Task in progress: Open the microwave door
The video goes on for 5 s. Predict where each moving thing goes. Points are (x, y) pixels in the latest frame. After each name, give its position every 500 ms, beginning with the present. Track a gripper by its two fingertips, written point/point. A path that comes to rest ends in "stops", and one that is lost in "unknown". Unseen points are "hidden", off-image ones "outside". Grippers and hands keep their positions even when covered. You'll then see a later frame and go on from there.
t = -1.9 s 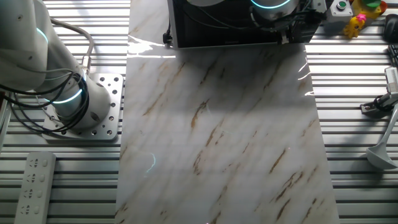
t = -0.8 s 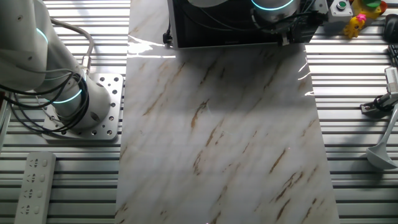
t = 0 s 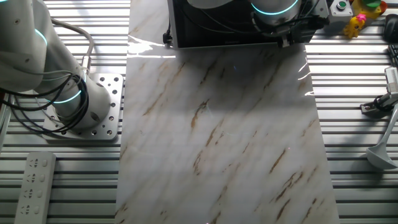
gripper: (282, 33)/(283, 39) (282, 31)/(283, 37) (282, 31)/(284, 37) (284, 31)/(285, 37) (283, 34)/(285, 40) (284, 38)/(286, 44) (284, 38)/(286, 44) (281, 35)/(283, 40) (278, 38)/(280, 44) stops

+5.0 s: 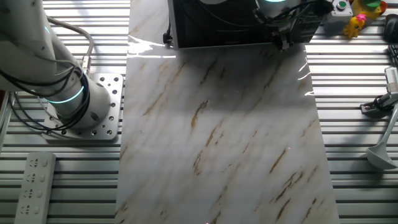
gripper: (277, 41)/(279, 46) (277, 41)/(279, 46) (277, 41)/(279, 46) (277, 41)/(279, 46) (277, 40)/(279, 46) (277, 38)/(278, 43) (277, 36)/(279, 42) (279, 33)/(280, 39) (280, 32)/(282, 37) (283, 30)/(285, 36) (283, 30)/(285, 36)

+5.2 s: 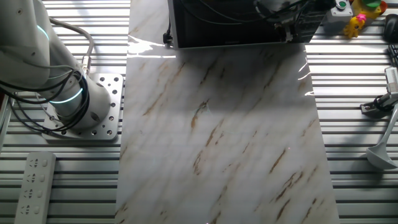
gripper: (283, 30)/(285, 36) (283, 30)/(285, 36) (284, 29)/(286, 35) (285, 29)/(287, 35) (288, 37)/(290, 43) (288, 39)/(291, 45) (286, 36)/(288, 41) (285, 34)/(287, 40) (282, 32)/(284, 38) stops

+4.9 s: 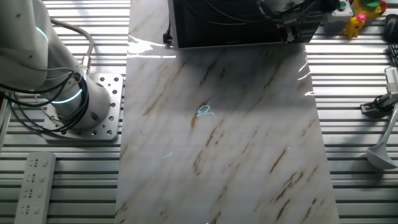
gripper: (284, 30)/(285, 36) (283, 31)/(285, 37) (283, 31)/(285, 37) (283, 32)/(285, 38) (283, 30)/(285, 36) (284, 29)/(285, 35) (286, 34)/(288, 40) (288, 38)/(290, 44) (287, 41)/(290, 47) (286, 43)/(289, 48) (285, 44)/(288, 49)

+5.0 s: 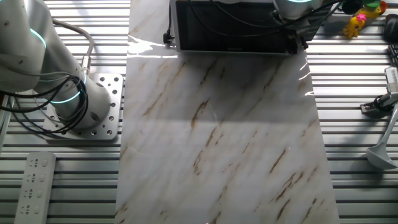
gripper: (285, 44)/(288, 49) (282, 45)/(285, 50) (276, 42)/(279, 47) (278, 43)/(281, 48) (286, 39)/(290, 45) (287, 39)/(290, 45) (288, 42)/(288, 42) (288, 42)/(288, 42) (286, 34)/(288, 38) (282, 8)/(282, 9) outside

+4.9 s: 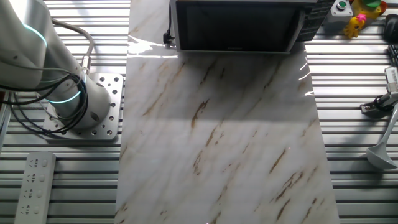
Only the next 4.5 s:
microwave door: (239, 25) (239, 25) (240, 25) (240, 26) (240, 30) (239, 37) (237, 44) stops
gripper: outside outside outside outside (293, 2)/(293, 2) (292, 21)/(292, 21) (280, 34)/(280, 34) (287, 25)/(287, 25) stops

